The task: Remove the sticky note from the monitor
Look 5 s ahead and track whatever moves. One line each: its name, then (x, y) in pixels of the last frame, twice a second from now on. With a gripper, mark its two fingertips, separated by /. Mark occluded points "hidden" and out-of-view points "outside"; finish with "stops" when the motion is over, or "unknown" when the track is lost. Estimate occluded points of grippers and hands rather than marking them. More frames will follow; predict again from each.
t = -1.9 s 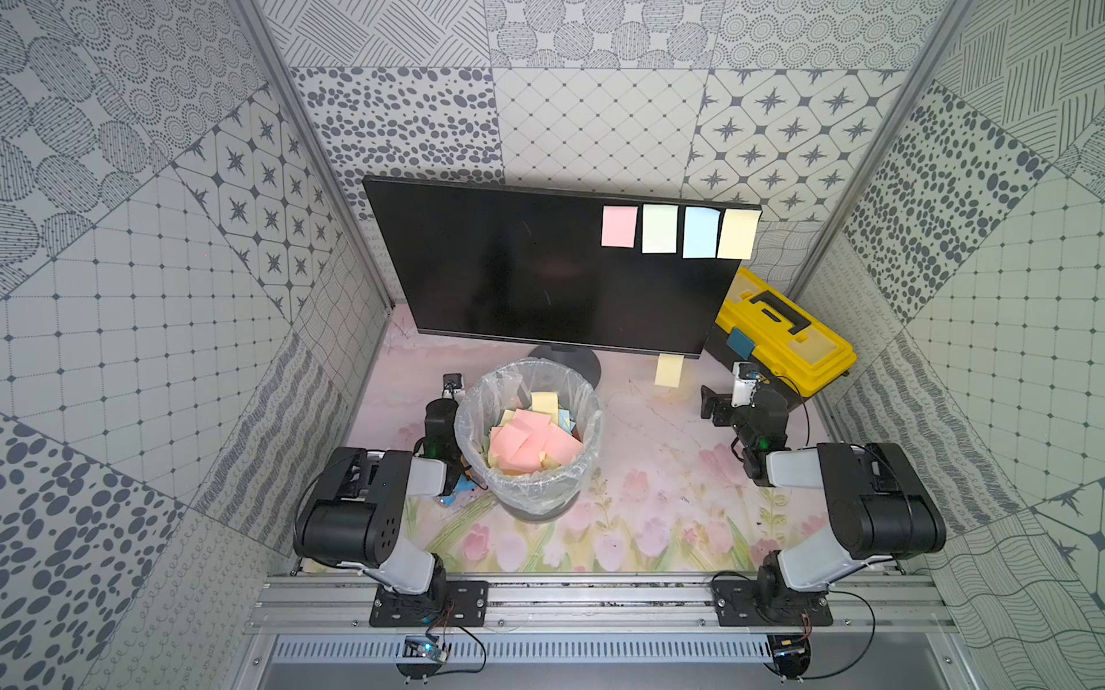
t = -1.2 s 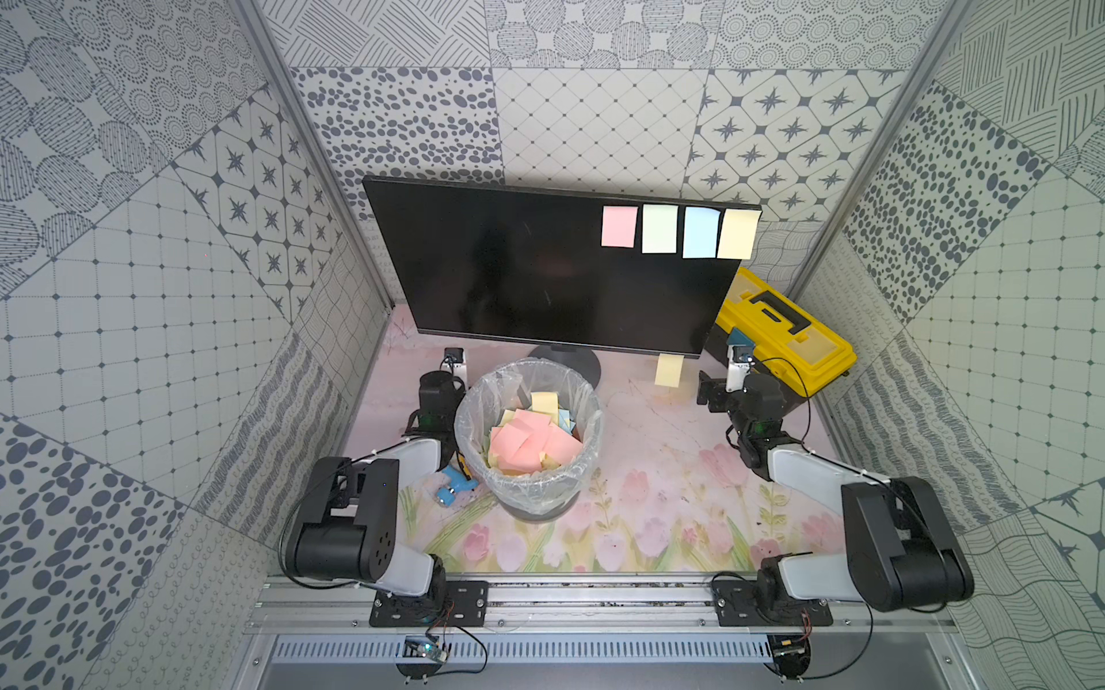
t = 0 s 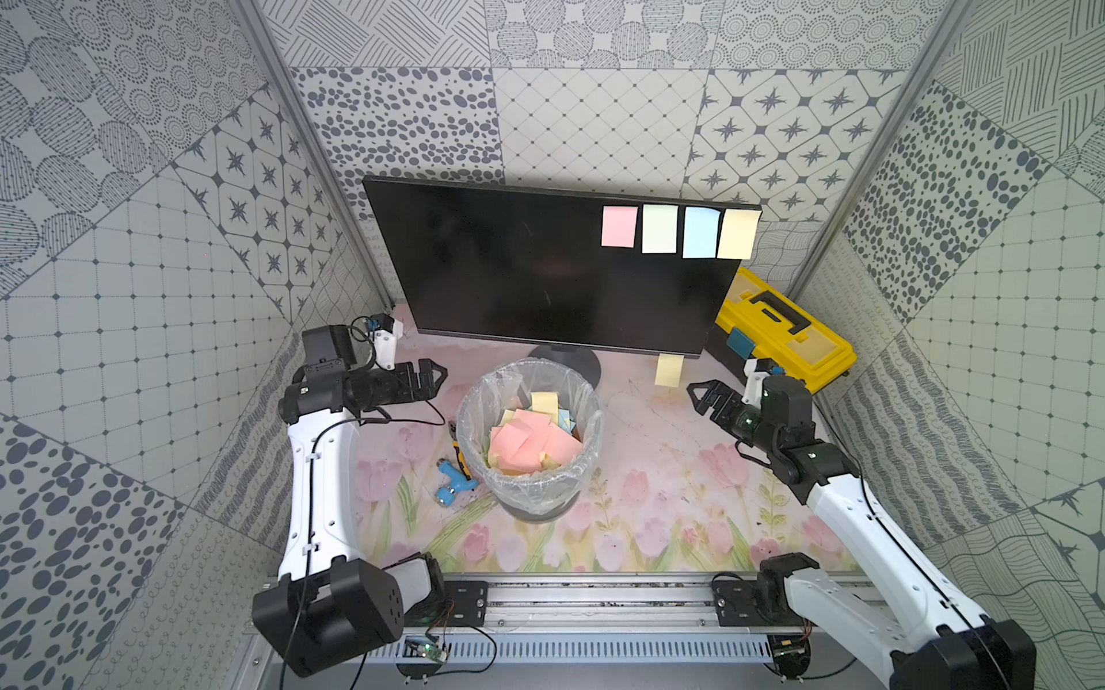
yellow sticky note: (668, 369) (668, 369) (668, 369) (668, 369) (668, 369) (668, 371) (656, 368) (629, 379) (580, 413) (530, 447) (530, 447)
robot's left gripper: (405, 378)/(446, 373) (433, 387)/(462, 376) (440, 386)/(465, 374) (441, 386)/(466, 374) (442, 386)/(467, 374) (443, 386)/(467, 375) (443, 386)/(467, 375) (443, 386)/(467, 374) (443, 385)/(467, 373) (443, 379)/(468, 368) (443, 341)/(470, 339)
robot's right gripper: (689, 387)/(717, 407) (678, 391)/(696, 404) (673, 378)/(687, 387) (670, 373)/(680, 379) (670, 378)/(676, 382) (672, 382)/(673, 383) (664, 395)/(665, 395) (630, 372)/(631, 372) (548, 422)/(548, 422) (539, 424)/(550, 414) (607, 352)/(624, 348)

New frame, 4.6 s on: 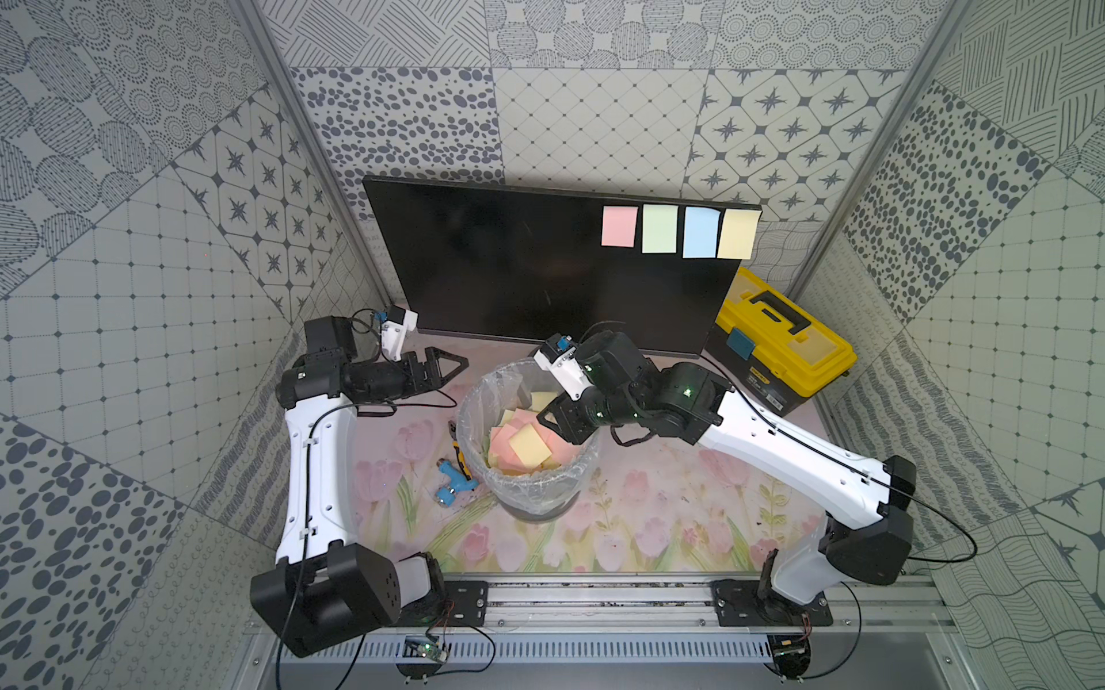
yellow sticky note: (737, 233) (737, 233) (737, 233) (737, 233) (737, 233) (737, 233) (737, 233) (738, 233) (742, 233) (730, 236) (631, 288)
robot's left gripper: (441, 372)/(466, 362) (450, 340)/(476, 340) (491, 344)/(512, 350) (493, 349)/(516, 356) (470, 373)/(499, 384) (467, 397)/(487, 405) (474, 403)/(481, 406) stops
robot's right gripper: (538, 420)/(553, 408) (640, 339)/(657, 339) (721, 283)/(733, 295) (741, 255)/(749, 269) (741, 253)/(749, 267) (738, 251)/(746, 264) (737, 248)/(742, 258) (744, 251)/(744, 251) (747, 255)/(747, 256) (754, 244)/(755, 245) (619, 319)/(620, 319)

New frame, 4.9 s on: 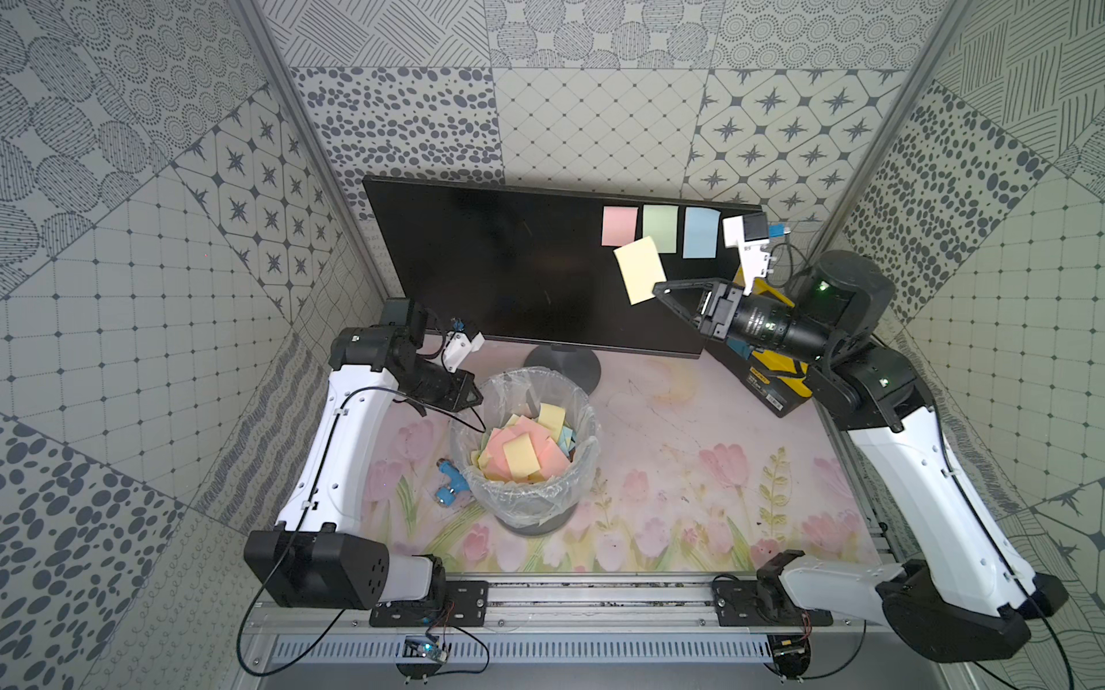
yellow sticky note: (641, 269) (596, 362) (551, 455) stops
blue sticky note: (701, 233) (701, 233) (701, 233) (701, 233) (700, 232) (700, 232) (701, 229) (708, 221) (652, 245) (558, 349) (549, 450)
robot's right gripper: (653, 289)/(654, 289) (559, 412)/(560, 411) (539, 432)/(553, 420) (639, 311)/(657, 314) (682, 261)/(695, 277) (700, 242)/(709, 256) (704, 248)/(704, 249) (705, 243)/(705, 244) (691, 243)/(691, 243) (543, 383)/(543, 382) (532, 424)/(544, 412)

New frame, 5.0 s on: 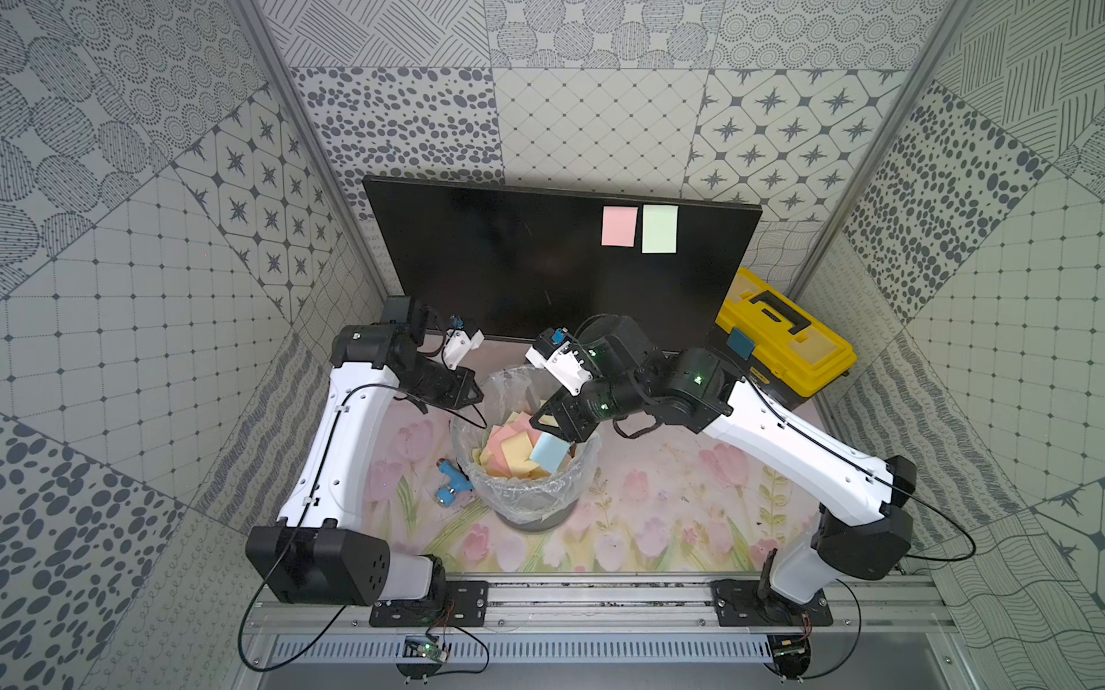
green sticky note: (660, 228) (660, 228) (660, 228) (660, 228) (642, 241) (597, 275) (553, 309) (523, 390) (514, 421) stops
robot's right gripper: (532, 424)/(544, 412) (572, 343)/(588, 337) (661, 261)/(675, 269) (661, 241)/(669, 249) (665, 241)/(665, 241) (668, 218)/(668, 218) (591, 272)/(592, 271) (537, 398)/(537, 397) (528, 425)/(529, 425) (522, 427)/(535, 415) (513, 429)/(533, 409)

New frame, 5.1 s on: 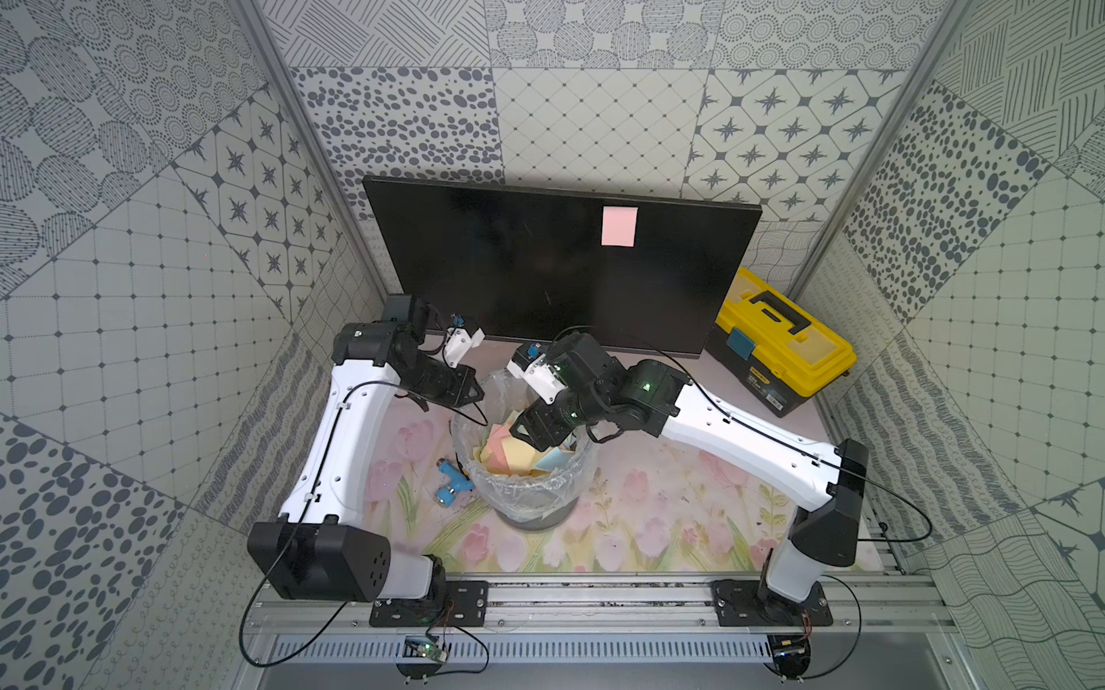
robot's right gripper: (511, 434)/(535, 410) (502, 443)/(528, 413) (503, 439)/(527, 412) (531, 376)/(555, 361) (591, 262)/(615, 267) (604, 248)/(627, 259) (610, 243)/(630, 256) (611, 239)/(626, 248) (613, 234)/(635, 248) (607, 238)/(630, 251) (604, 233)/(623, 244)

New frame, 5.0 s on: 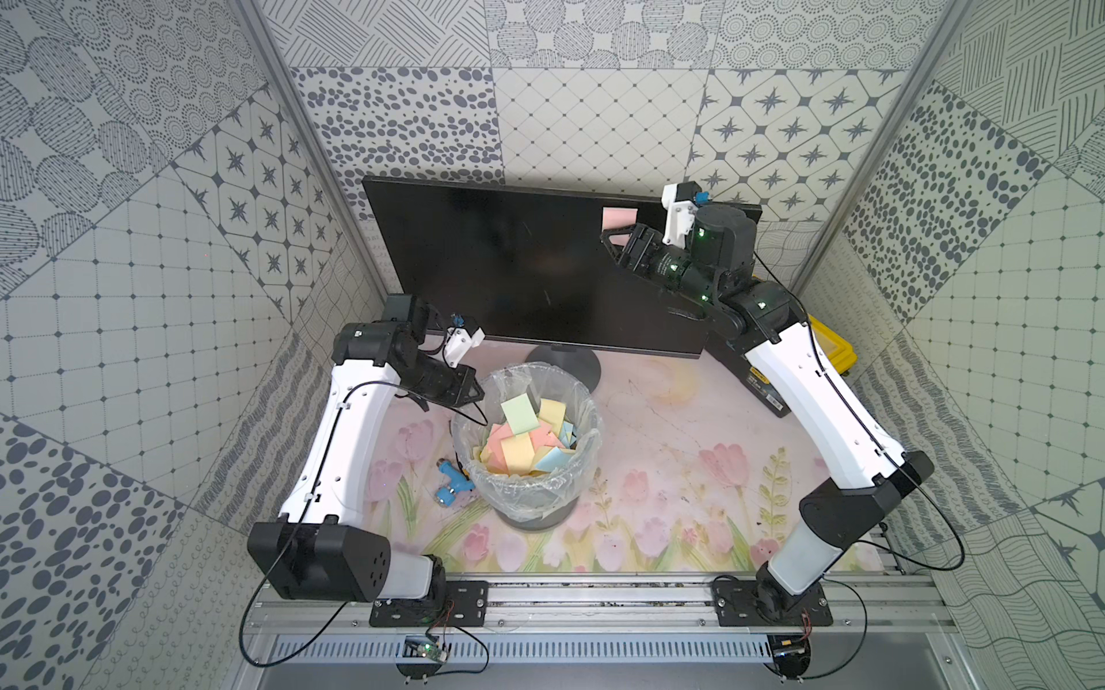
pink sticky note: (618, 226) (618, 225) (618, 221) (582, 241) (521, 359) (511, 430) hidden hidden hidden (559, 412) (559, 412)
robot's left gripper: (478, 395)/(483, 396) (478, 395)/(483, 396) (478, 395)/(483, 396) (478, 395)/(483, 396) (478, 395)/(483, 396) (478, 395)/(483, 396) (478, 395)/(483, 396) (478, 393)/(483, 394) (478, 390)/(482, 391) (469, 375)/(497, 383) (456, 357)/(495, 371)
robot's right gripper: (604, 233)/(623, 244) (610, 237)/(618, 242) (614, 236)/(615, 237) (578, 261)/(578, 261) (529, 377)/(530, 377) (527, 443)/(527, 442) (525, 441)/(540, 423) (520, 418)/(546, 392) (518, 415)/(545, 392) (557, 350)/(592, 334) (585, 339)/(630, 324)

